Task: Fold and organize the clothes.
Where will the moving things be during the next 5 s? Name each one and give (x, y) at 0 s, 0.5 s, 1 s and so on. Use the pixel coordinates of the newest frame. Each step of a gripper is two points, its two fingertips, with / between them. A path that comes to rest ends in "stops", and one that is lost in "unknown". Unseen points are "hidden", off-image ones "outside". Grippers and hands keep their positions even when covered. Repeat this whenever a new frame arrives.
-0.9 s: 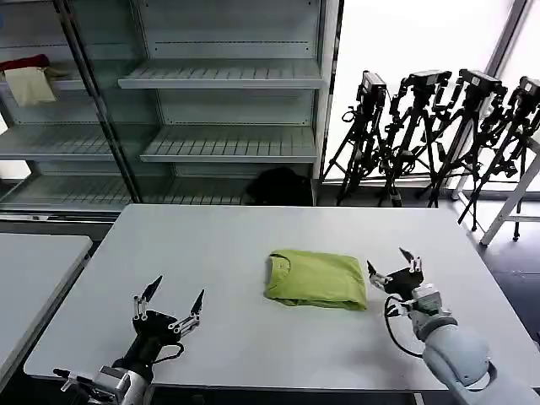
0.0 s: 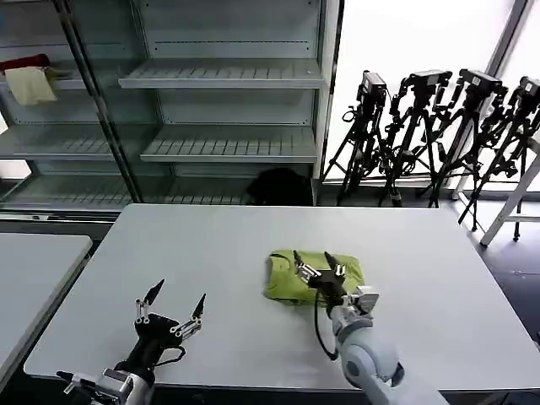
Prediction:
robot's right gripper: (296, 248)/(323, 248) (277, 272)/(304, 272) (279, 281)/(306, 279) (274, 245)/(304, 240) (306, 253)/(336, 247) (329, 256)/(358, 250) (359, 264)/(390, 259) (342, 273)/(371, 267) (324, 284)/(351, 277) (319, 290)/(346, 282) (328, 260)/(358, 255)

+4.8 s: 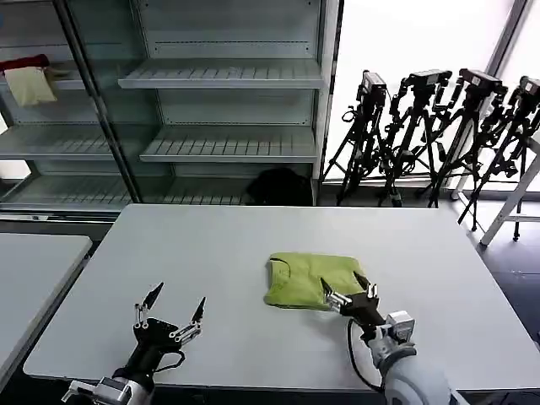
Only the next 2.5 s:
robot's left gripper: (168, 284)/(203, 296) (168, 283)/(204, 294) (158, 281)/(195, 288) stops
robot's right gripper: (321, 277)/(349, 271) (350, 248)/(383, 245) (395, 268)/(431, 266) (408, 285)/(445, 283) (409, 289)/(447, 287) (407, 290)/(445, 288)

